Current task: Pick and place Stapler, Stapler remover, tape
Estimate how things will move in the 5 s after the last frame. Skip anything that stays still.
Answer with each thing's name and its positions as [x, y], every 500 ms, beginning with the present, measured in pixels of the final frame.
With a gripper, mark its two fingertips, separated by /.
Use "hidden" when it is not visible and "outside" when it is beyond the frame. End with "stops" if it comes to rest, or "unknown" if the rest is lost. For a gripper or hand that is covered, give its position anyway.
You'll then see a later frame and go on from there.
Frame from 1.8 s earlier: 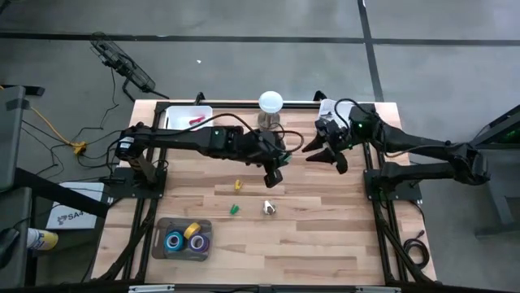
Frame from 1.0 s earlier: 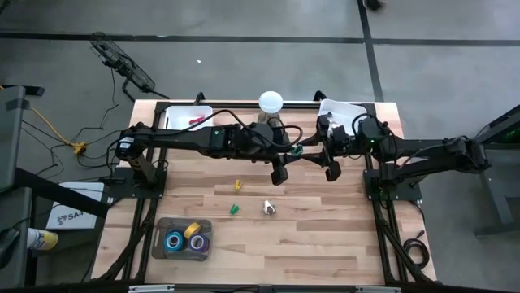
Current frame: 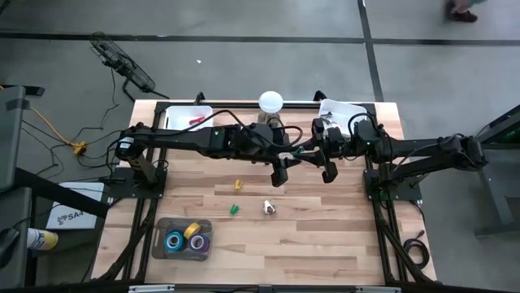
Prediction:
green and metal staple remover: [298, 151] [299, 138] hidden hidden hidden hidden hidden [336, 116] stops
robot's left gripper: [298, 150]/[301, 160] [278, 143]/[284, 159] [266, 143]/[274, 159] [263, 144]/[271, 159] [258, 148]/[268, 162] [260, 168]/[268, 181] [264, 178]/[259, 193] [271, 189]/[263, 200] [270, 196]/[262, 204] [272, 201]/[263, 208] [271, 207]/[265, 212]
robot's right gripper: [293, 155]/[292, 150] [293, 140]/[294, 135] [325, 113]/[328, 110] [336, 109]/[339, 108] [335, 114]/[342, 112] [327, 114]/[338, 110] [319, 121]/[327, 115] [323, 131]/[330, 123] [322, 138]/[328, 130] stops

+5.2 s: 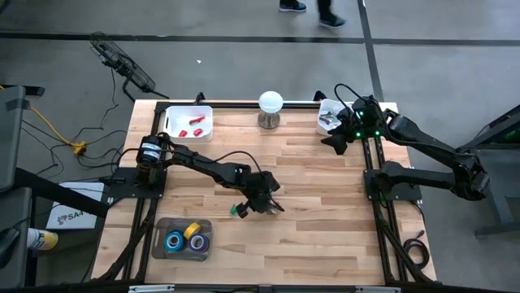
white and metal staple remover: [272, 208] [274, 207] [275, 206] [275, 207] [277, 204] [287, 189] [301, 171] [313, 154] stops
robot's left gripper: [270, 208]/[267, 211] [271, 205]/[269, 207] [278, 201]/[272, 209] [280, 199]/[271, 210] [276, 203]/[271, 209] [277, 200]/[275, 203] [303, 168]/[302, 173] [310, 147]/[310, 152] stops
robot's right gripper: [321, 141]/[327, 134] [321, 142]/[327, 134] [321, 143]/[327, 136] [322, 144]/[328, 136] [322, 144]/[328, 136] [321, 147]/[326, 139] [322, 157]/[322, 144] [322, 162]/[321, 145] [313, 164]/[313, 147] [310, 160]/[310, 151] [311, 159]/[311, 154]

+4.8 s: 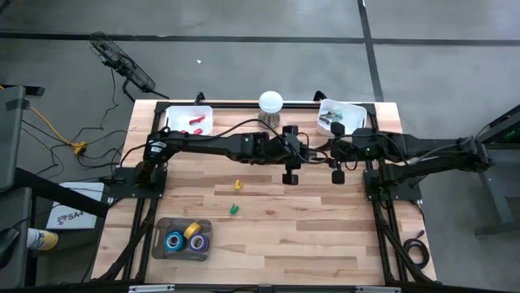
white and metal staple remover: [313, 154] [314, 151] [339, 107] hidden hidden hidden hidden hidden hidden hidden hidden
small yellow plastic piece: [238, 185] [238, 185] [238, 185] [238, 185] [238, 185] [238, 185] [238, 185] [238, 185] [238, 186] [238, 186] [230, 167]
robot's left gripper: [307, 150]/[308, 155] [306, 143]/[307, 156] [279, 137]/[281, 152] [253, 141]/[259, 154] [238, 155]/[248, 165] [233, 160]/[245, 167] [230, 171]/[241, 177] [233, 180]/[243, 186] [235, 184]/[243, 188] [236, 186]/[239, 188] [238, 183]/[240, 184]
robot's right gripper: [311, 158]/[310, 153] [313, 156]/[313, 151] [339, 122]/[343, 120] [343, 112]/[347, 111] [340, 117]/[345, 114] [336, 120]/[346, 115] [331, 124]/[342, 118] stops

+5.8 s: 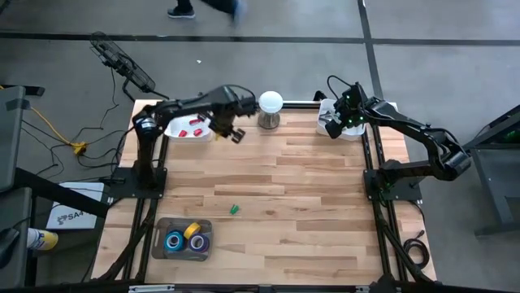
small yellow plastic piece: [217, 135] [204, 123] [198, 121] [200, 120] hidden hidden [202, 120] stops
small green plastic piece: [234, 209] [234, 209] [234, 209] [234, 209] [234, 209] [234, 209] [234, 209] [234, 209] [233, 210] [231, 204] [218, 172]
robot's left gripper: [217, 134]/[219, 136] [200, 114]/[203, 115] [194, 121]/[198, 122] [192, 119]/[200, 123] [201, 120]/[210, 124] [214, 154]/[222, 159] [227, 191]/[236, 197] [228, 202]/[240, 212] [231, 206]/[240, 214] [232, 211]/[234, 213] [226, 175]/[228, 177]

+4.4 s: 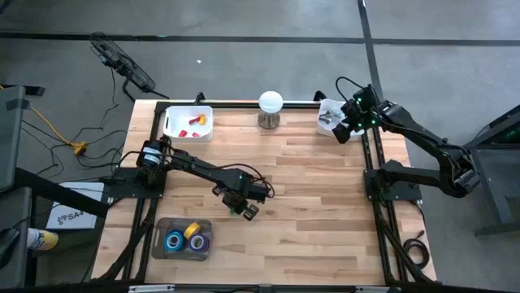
small green plastic piece: [233, 210] [221, 178] [208, 147] [198, 121] hidden hidden [209, 122] stops
robot's left gripper: [232, 211]/[235, 213] [230, 186]/[232, 188] [213, 138]/[216, 139] [197, 121]/[199, 122] [193, 123]/[200, 126] [196, 117]/[203, 120] [203, 121]/[209, 126] [212, 146]/[215, 152] [219, 156]/[222, 162] stops
robot's right gripper: [333, 131]/[342, 123] [332, 131]/[342, 123] [332, 130]/[342, 123] [333, 129]/[343, 122] [333, 129]/[344, 123] [335, 130]/[347, 124] [336, 134]/[344, 128] [353, 141]/[358, 135] [346, 134]/[344, 126] [327, 147]/[328, 136] [319, 160]/[319, 147]

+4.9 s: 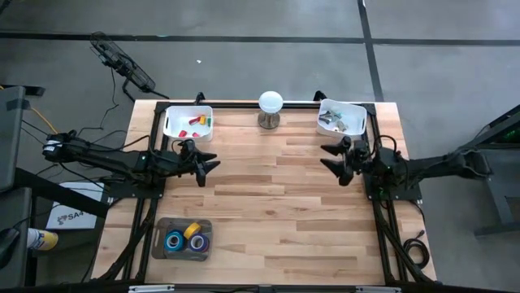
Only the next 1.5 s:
robot's right gripper: [319, 159]/[320, 147] [317, 170]/[318, 158] [323, 173]/[323, 161] [323, 174]/[323, 161]

